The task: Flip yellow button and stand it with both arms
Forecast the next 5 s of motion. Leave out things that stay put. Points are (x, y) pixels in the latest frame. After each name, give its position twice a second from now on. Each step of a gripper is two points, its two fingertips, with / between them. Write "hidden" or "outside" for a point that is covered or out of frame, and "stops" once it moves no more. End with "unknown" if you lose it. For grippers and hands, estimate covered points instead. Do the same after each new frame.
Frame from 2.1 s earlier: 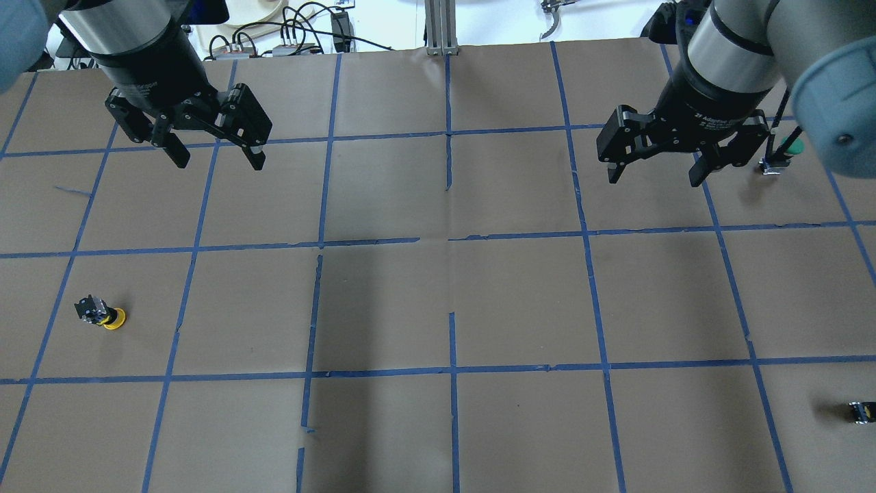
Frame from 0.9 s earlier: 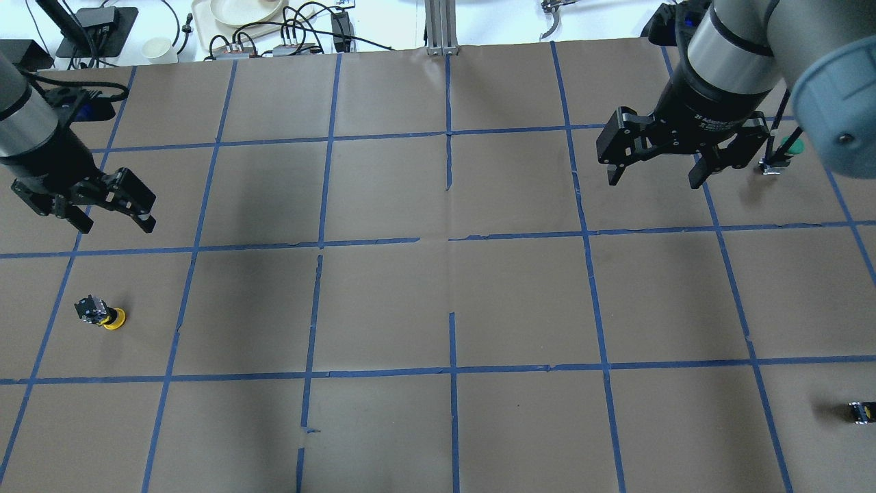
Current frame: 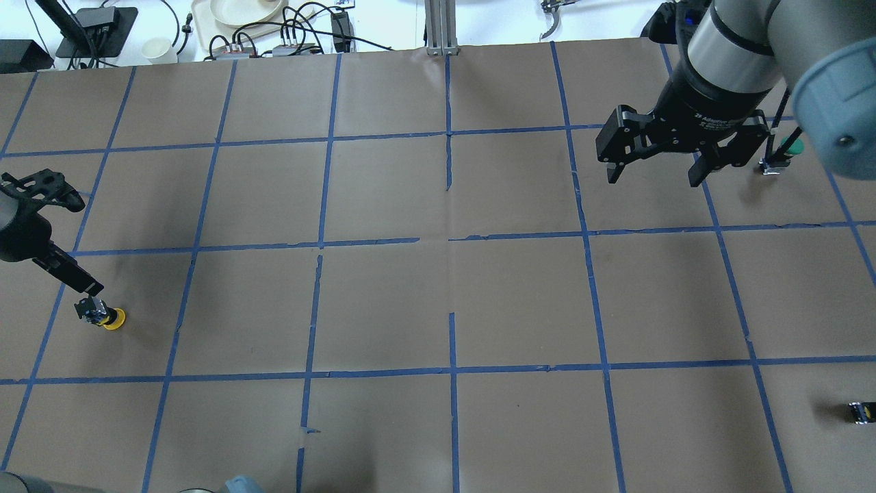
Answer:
yellow push button: (100, 314) (100, 314) (100, 314) (99, 310) (108, 298) (157, 269) (264, 218) (396, 129) (445, 101) (466, 89) (469, 87)
robot's left gripper: (66, 264)/(97, 289) (76, 274)/(96, 305) (83, 289)/(101, 321) (88, 294)/(100, 317) (90, 285)/(98, 299) (137, 263)/(145, 268) (255, 214)/(262, 204) (382, 137)/(385, 109) (434, 101)/(435, 66) (451, 104)/(452, 67) (452, 97)/(452, 60)
robot's right gripper: (614, 177)/(689, 180) (614, 177)/(689, 180) (611, 176)/(686, 179) (611, 177)/(686, 180) (611, 169)/(686, 172) (615, 157)/(692, 160) (608, 148)/(685, 160) (579, 94)/(636, 148) (559, 31)/(589, 114) (527, 20)/(548, 111) (506, 32)/(523, 124)

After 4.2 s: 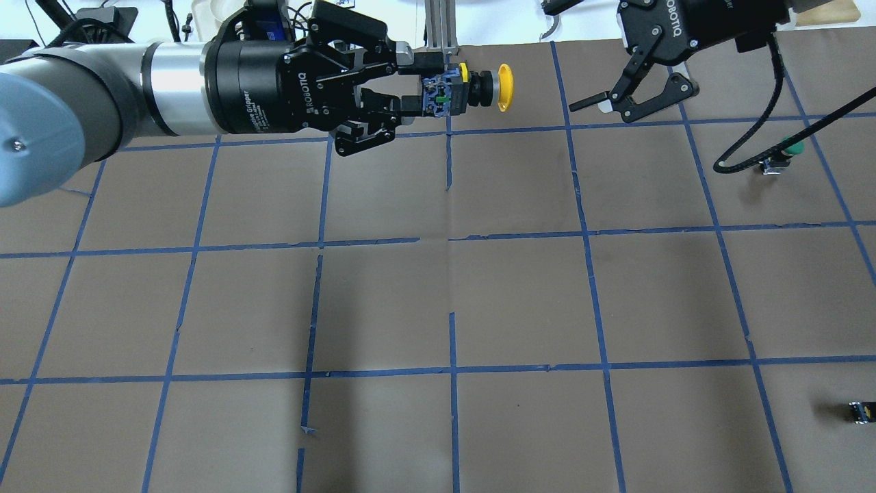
yellow push button: (465, 90) (467, 88) (470, 86) (471, 83) (472, 80) (473, 77) (494, 72) (548, 98) (610, 133) (672, 169) (731, 194)
robot's left gripper: (447, 103)/(448, 66) (451, 101)/(452, 64) (452, 97)/(452, 60) (452, 97)/(452, 60) (452, 97)/(452, 60) (449, 106)/(450, 53) (436, 127)/(436, 35) (401, 161)/(417, 87) (345, 207)/(382, 163) (287, 239)/(338, 215) (251, 241)/(311, 234)
robot's right gripper: (546, 16)/(569, 105) (515, 20)/(532, 113) (496, 43)/(512, 134) (486, 35)/(498, 125) (480, 56)/(487, 113) (479, 66)/(483, 104) (494, 62)/(498, 97) (555, 66)/(561, 98) (592, 105)/(604, 131) (654, 155)/(672, 167) (739, 179)/(752, 179)

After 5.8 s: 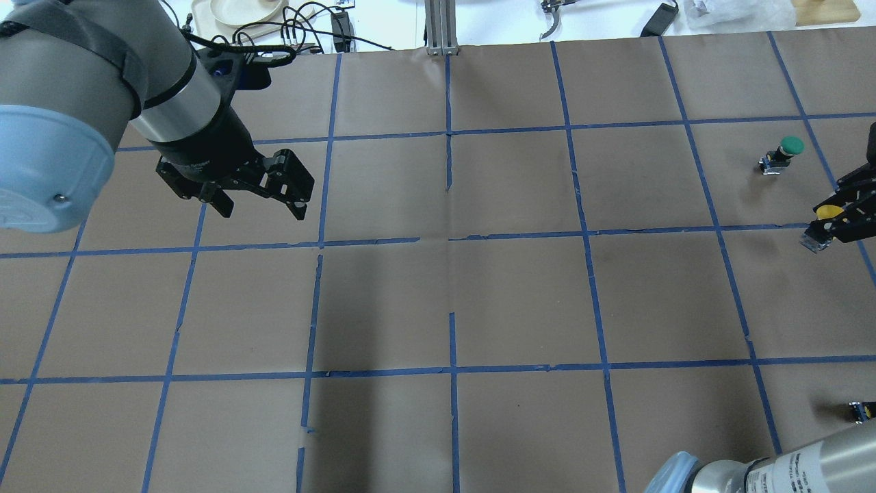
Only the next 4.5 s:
yellow push button: (823, 227) (817, 241) (825, 258) (823, 266) stops
robot's left gripper: (233, 212)/(300, 214) (175, 188)/(245, 184) (171, 174)/(241, 165) (187, 172)/(257, 164) stops
robot's right gripper: (813, 226)/(816, 211) (807, 243)/(806, 226) (817, 261)/(816, 243) (807, 270)/(806, 255) (812, 275)/(811, 239) (828, 255)/(835, 213) (796, 207)/(833, 183) (732, 179)/(800, 172) (648, 168)/(723, 179) (603, 191)/(680, 201)

